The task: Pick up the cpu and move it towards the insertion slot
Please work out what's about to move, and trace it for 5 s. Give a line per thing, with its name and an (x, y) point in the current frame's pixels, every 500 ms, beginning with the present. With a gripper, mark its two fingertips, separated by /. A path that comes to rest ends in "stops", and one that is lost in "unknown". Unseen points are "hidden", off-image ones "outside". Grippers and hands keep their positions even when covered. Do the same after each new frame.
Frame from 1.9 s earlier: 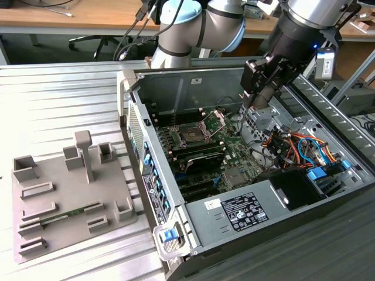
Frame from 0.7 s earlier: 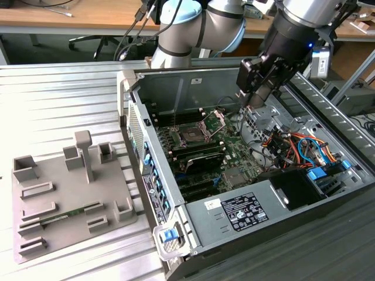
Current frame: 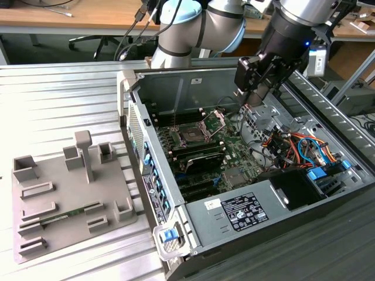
gripper: (258, 98)/(242, 102) (257, 97)/(241, 101) (256, 97)/(240, 101) (256, 97)/(239, 100) (255, 96)/(238, 100) (254, 96)/(238, 100) (253, 96)/(237, 100) (252, 96)/(236, 99) (251, 96)/(235, 99) stops

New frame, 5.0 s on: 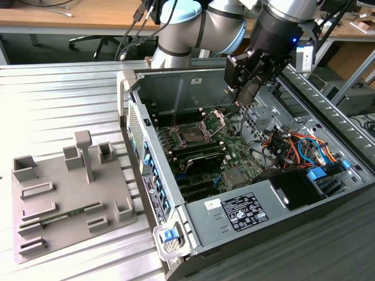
gripper: (249, 95)/(232, 99) (248, 95)/(231, 99) (246, 95)/(230, 99) (245, 95)/(228, 99) (244, 95)/(227, 99) (243, 95)/(226, 98) (242, 95)/(225, 98) (241, 95)/(224, 98) stops

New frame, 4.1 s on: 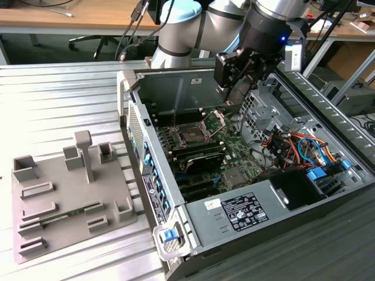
gripper: (240, 95)/(223, 98) (240, 95)/(222, 98) (238, 94)/(221, 98) (238, 94)/(220, 98) (237, 94)/(219, 98) (236, 94)/(218, 98) (235, 94)/(217, 98) (234, 94)/(216, 97) stops

